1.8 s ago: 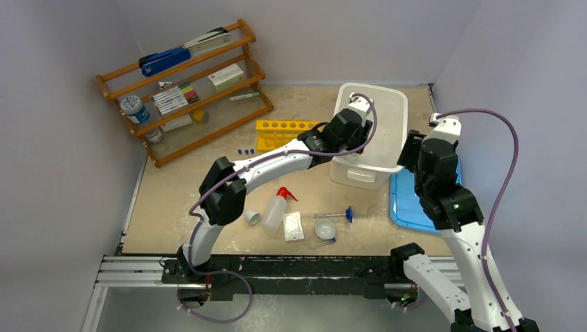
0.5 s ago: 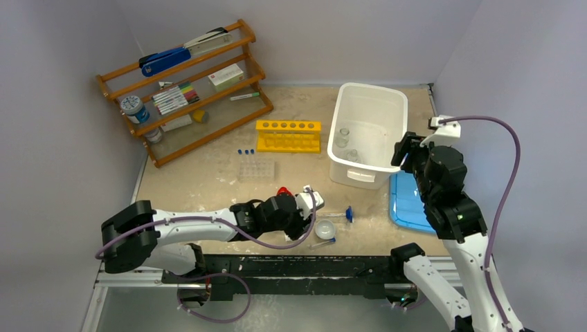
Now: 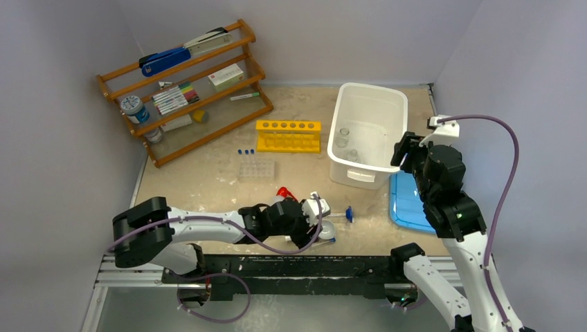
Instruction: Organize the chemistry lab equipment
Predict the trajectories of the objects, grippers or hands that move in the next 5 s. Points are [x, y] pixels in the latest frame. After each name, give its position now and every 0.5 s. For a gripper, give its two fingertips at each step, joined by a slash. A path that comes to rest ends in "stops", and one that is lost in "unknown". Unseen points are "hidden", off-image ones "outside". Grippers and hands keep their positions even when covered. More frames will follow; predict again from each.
blue-capped test tube: [323, 243] [323, 243] hidden hidden hidden hidden hidden hidden [311, 186] [315, 180] [317, 178]
robot's left gripper: [312, 225]/[319, 239] [314, 242]/[320, 255] [321, 242]/[324, 248] [321, 243]/[322, 246] [315, 242]/[317, 245] [316, 242]/[317, 244] [311, 240]/[312, 242] [312, 217]/[314, 219] [307, 186]/[310, 188] [312, 182]/[315, 184] [316, 179]/[319, 181]
robot's right gripper: [397, 143]/[418, 146] [397, 144]/[418, 147] [397, 144]/[418, 147] [397, 144]/[418, 147] [396, 144]/[417, 147] [396, 144]/[417, 147] [395, 144]/[416, 147] [366, 142]/[384, 140] [342, 156]/[354, 151] [333, 164]/[342, 157] [315, 173]/[322, 166]

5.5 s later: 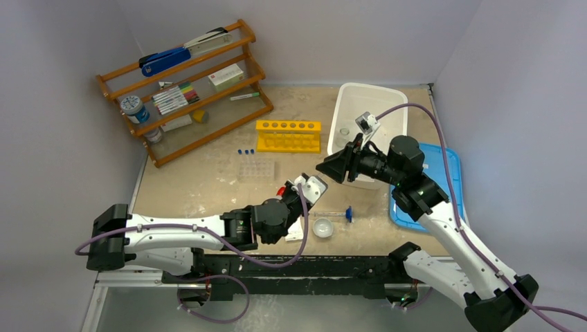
robot's left gripper: [315, 178]/[318, 180] [314, 175]/[316, 177] [310, 172]/[316, 176] [287, 166]/[306, 176] [202, 151]/[222, 145] [210, 146]/[235, 140] [204, 127]/[223, 118] [219, 125]/[235, 117] [210, 121]/[227, 113] stops
robot's right gripper: [317, 166]/[323, 160] [319, 165]/[323, 161] [321, 163]/[322, 163] [321, 155]/[322, 154] [292, 144]/[293, 143] [271, 141]/[272, 141] [263, 140]/[264, 139] [259, 140]/[260, 139] [255, 145]/[256, 144] stops

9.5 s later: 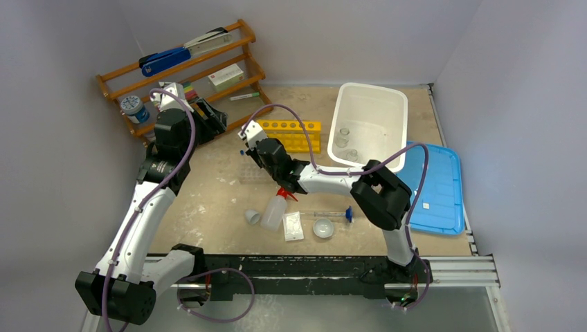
robot's left gripper: [207, 123]/[225, 114] [207, 123]/[225, 114] [207, 123]/[225, 114] [207, 123]/[225, 114] [207, 123]/[225, 114] [207, 123]/[225, 114] [207, 123]/[225, 115] [208, 123]/[225, 114] [223, 126]/[242, 120] [264, 174]/[286, 177] [260, 189]/[283, 194]
robot's right gripper: [256, 146]/[257, 145] [255, 148]/[256, 147] [255, 148]/[256, 148] [255, 150]/[256, 149] [256, 153]/[258, 152] [255, 155]/[261, 151] [256, 146]/[260, 143] [256, 146]/[256, 146] [270, 150]/[277, 146] [313, 148]/[333, 145] [319, 159]/[339, 157]

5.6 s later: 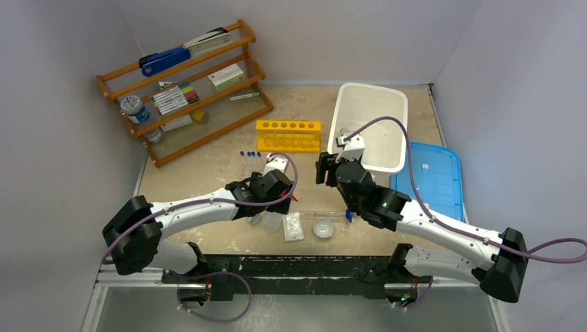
wash bottle with red nozzle: [276, 210] [277, 210] [279, 201] [284, 196] [285, 195] [283, 193] [284, 187] [299, 163] [343, 131] hidden hidden
robot's left gripper: [263, 197]/[286, 203] [271, 204]/[288, 210] [274, 197]/[287, 201] [286, 185]/[296, 193] [286, 182]/[294, 193] [284, 180]/[292, 192] [279, 176]/[291, 191] [272, 170]/[286, 188] [272, 170]/[289, 186] stops
robot's right gripper: [317, 162]/[337, 159] [316, 163]/[335, 160] [315, 163]/[334, 160] [305, 163]/[322, 153] [286, 172]/[300, 158] [286, 173]/[290, 166] [286, 169]/[291, 162] [308, 141]/[317, 138] [353, 112]/[364, 111] [370, 106]/[380, 106] [375, 112]/[384, 112]

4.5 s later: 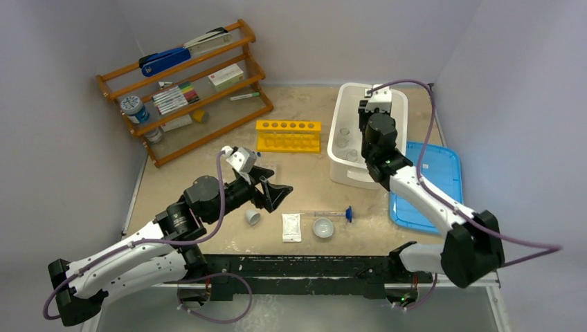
wash bottle with red nozzle: hidden hidden hidden [369, 142] [359, 148] [352, 151] stops
graduated cylinder with blue base: [330, 216] [330, 216] [330, 216] [330, 216] [330, 216] [330, 216] [330, 216] [330, 216] [335, 208] [342, 195] [350, 137]
robot's left gripper: [274, 171]/[292, 186] [274, 171]/[291, 186] [274, 171]/[292, 185] [293, 186]/[311, 197] [308, 202]/[322, 217] [330, 199]/[340, 218] [337, 204]/[344, 223] [337, 207]/[340, 215] [339, 203]/[341, 209] [347, 195]/[348, 201] [362, 129]/[367, 133]
robot's right gripper: [370, 107]/[380, 106] [376, 111]/[384, 112] [375, 112]/[385, 113] [395, 91]/[417, 96] [391, 111]/[412, 115] [391, 120]/[412, 124] [393, 128]/[414, 131] [393, 129]/[414, 132] [394, 129]/[415, 132] [395, 130]/[416, 133] [410, 117]/[433, 121]

